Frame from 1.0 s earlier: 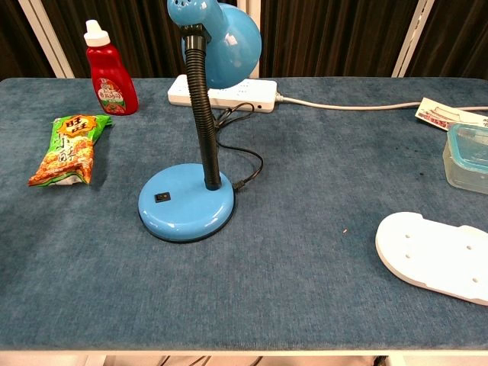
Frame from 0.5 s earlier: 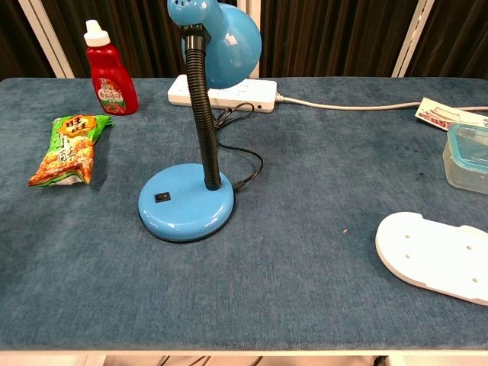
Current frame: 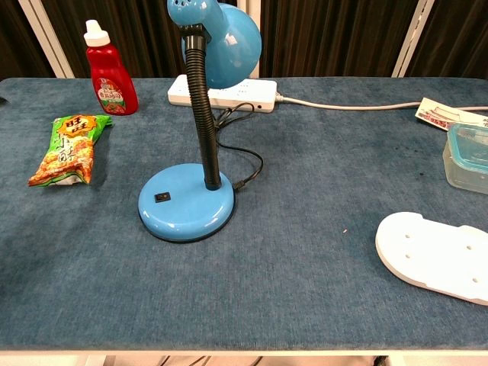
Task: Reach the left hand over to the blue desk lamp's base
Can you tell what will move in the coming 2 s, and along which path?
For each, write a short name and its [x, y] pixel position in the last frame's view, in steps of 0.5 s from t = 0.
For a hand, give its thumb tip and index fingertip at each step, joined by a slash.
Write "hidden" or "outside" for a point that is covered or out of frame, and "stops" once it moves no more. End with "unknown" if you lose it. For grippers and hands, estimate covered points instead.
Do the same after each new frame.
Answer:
left robot hand: [0, 175]/[6, 101] [91, 244]/[142, 177] [118, 249]/[168, 197] [111, 252]/[163, 198] [105, 240]/[151, 192]

